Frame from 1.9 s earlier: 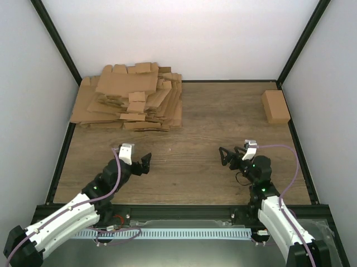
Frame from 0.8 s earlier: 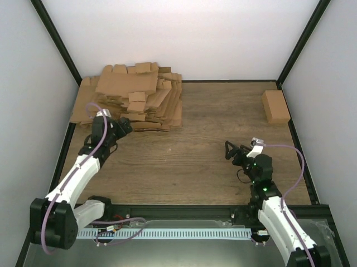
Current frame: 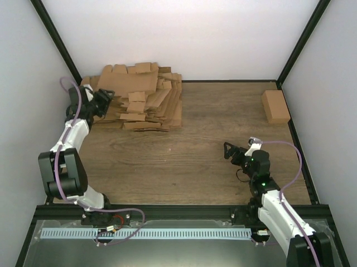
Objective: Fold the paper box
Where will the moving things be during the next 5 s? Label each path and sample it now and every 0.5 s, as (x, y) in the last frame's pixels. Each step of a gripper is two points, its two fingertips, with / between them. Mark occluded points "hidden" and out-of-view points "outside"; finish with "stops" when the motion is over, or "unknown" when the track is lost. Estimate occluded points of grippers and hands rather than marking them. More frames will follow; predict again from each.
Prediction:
robot's left gripper: (109, 101)/(113, 91) (114, 89)/(117, 82) (123, 96)/(125, 89) (123, 102)/(126, 94) (121, 103)/(123, 96) (122, 100)/(124, 93) (119, 102)/(121, 94) (122, 103)/(124, 95) (125, 100)/(126, 96) (126, 98)/(126, 97) (117, 83)/(117, 82)

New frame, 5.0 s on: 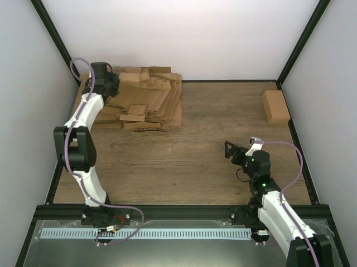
flat brown cardboard box blank: (121, 79) (127, 62) (171, 119) (193, 148) (194, 149) (194, 149) (193, 149) (193, 151) (184, 149) (169, 147) (166, 149)
robot's left gripper: (115, 79)/(115, 78) (116, 55)/(116, 54) (142, 119)/(146, 111) (117, 145)/(132, 133) (136, 146)/(153, 142) (151, 144)/(166, 143) (161, 143)/(169, 142) (168, 141)/(168, 141) (157, 150)/(157, 149) (143, 157)/(143, 156) (142, 158)/(142, 158)
robot's right gripper: (226, 142)/(240, 148) (226, 142)/(240, 148) (227, 142)/(241, 147) (225, 139)/(240, 147) (220, 152)/(230, 162) (220, 161)/(228, 170) (220, 165)/(225, 170) (216, 163)/(222, 169) (211, 160)/(222, 172) (205, 161)/(213, 169) (193, 162)/(200, 169)

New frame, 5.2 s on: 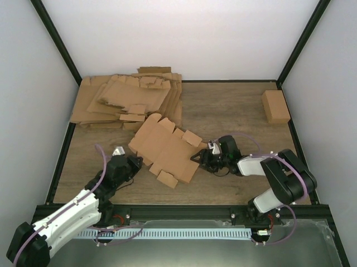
flat brown cardboard box blank: (166, 150) (169, 148) (175, 148) (181, 154) (186, 156) (185, 158) (179, 159) (178, 161) stops
robot's left gripper: (142, 159)/(142, 158) (140, 163)/(146, 156) (127, 139)/(143, 132) (131, 133)/(150, 128) (139, 140)/(157, 137) (156, 140)/(171, 141) (159, 140)/(175, 142) (162, 144)/(178, 147) (183, 154)/(199, 160) (197, 161)/(217, 170) (195, 162)/(216, 169)
robot's right gripper: (191, 159)/(197, 165) (196, 155)/(196, 155) (204, 148)/(204, 148) (213, 151)/(213, 151) (217, 152)/(217, 153) (214, 153)/(215, 153) (208, 153)/(209, 153) (201, 154)/(209, 156) (214, 150)/(228, 159) (230, 151)/(242, 162) (242, 148)/(252, 162)

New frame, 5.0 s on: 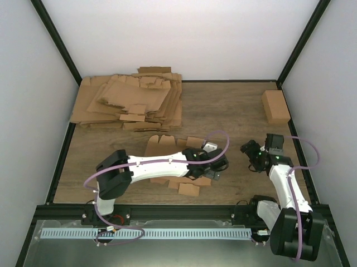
flat brown cardboard box blank: (178, 164) (178, 164) (178, 164) (177, 163) (176, 163) (181, 159) (186, 153) (182, 146) (184, 145) (187, 147) (190, 148)
robot's left gripper: (196, 163)/(216, 169) (196, 168)/(216, 174) (196, 170)/(214, 175) (200, 170)/(214, 175) (200, 171)/(201, 171) (209, 160)/(209, 160) (202, 145)/(202, 144) (181, 135)/(181, 135) (182, 130)/(182, 129) (197, 129)/(197, 129) (201, 132)/(202, 131)
robot's right gripper: (242, 147)/(252, 160) (251, 139)/(260, 154) (254, 136)/(262, 151) (255, 135)/(264, 149) (255, 135)/(263, 149) (252, 134)/(261, 147) (243, 138)/(252, 149) (224, 148)/(234, 157) (212, 158)/(222, 163) (215, 154)/(224, 156) (213, 154)/(222, 154)

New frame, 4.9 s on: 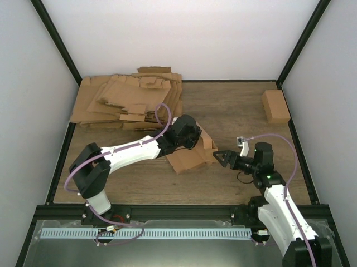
flat brown cardboard box blank: (190, 148) (191, 148) (197, 147) (198, 147) (200, 147) (199, 149) (197, 152) (196, 157) (187, 161) (157, 156) (148, 151)
robot's left gripper: (201, 131)/(201, 131) (204, 133)/(204, 132) (208, 133)/(208, 133) (209, 132)/(209, 132) (210, 134)/(210, 134) (210, 135)/(210, 134) (210, 136)/(210, 135) (209, 137)/(209, 137) (199, 151)/(199, 151) (165, 137)/(165, 137) (159, 133)/(159, 132)
robot's right gripper: (213, 154)/(222, 156) (213, 154)/(221, 154) (212, 155)/(222, 156) (211, 150)/(221, 151) (212, 149)/(221, 149) (212, 147)/(220, 147) (211, 146)/(221, 147) (210, 148)/(219, 149) (209, 148)/(218, 146) (210, 147)/(220, 145) (205, 158)/(214, 157)

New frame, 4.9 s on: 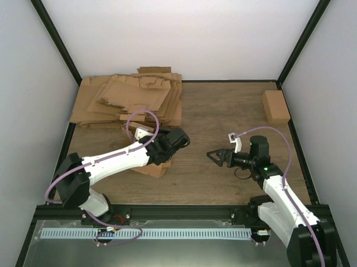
flat brown cardboard box blank: (147, 151) (150, 153) (153, 155) (155, 156) (155, 156) (155, 156) (155, 156) (155, 156) (155, 156) (157, 154) (159, 152)
robot's left gripper: (159, 132)/(159, 131) (160, 138)/(163, 126) (145, 145)/(151, 125) (139, 127)/(163, 130) (151, 117)/(166, 132) (158, 118)/(165, 137) (157, 120)/(161, 137) (156, 120)/(159, 135) (154, 118)/(156, 127) (155, 128)/(155, 129) (152, 126)/(152, 126)
robot's right gripper: (207, 154)/(216, 154) (199, 164)/(209, 164) (197, 163)/(207, 164) (197, 160)/(208, 159) (199, 161)/(209, 159) (199, 161)/(209, 159) (199, 161)/(209, 160) (198, 161)/(209, 160) (199, 160)/(209, 159) (198, 160)/(209, 159) (196, 159)/(206, 159)

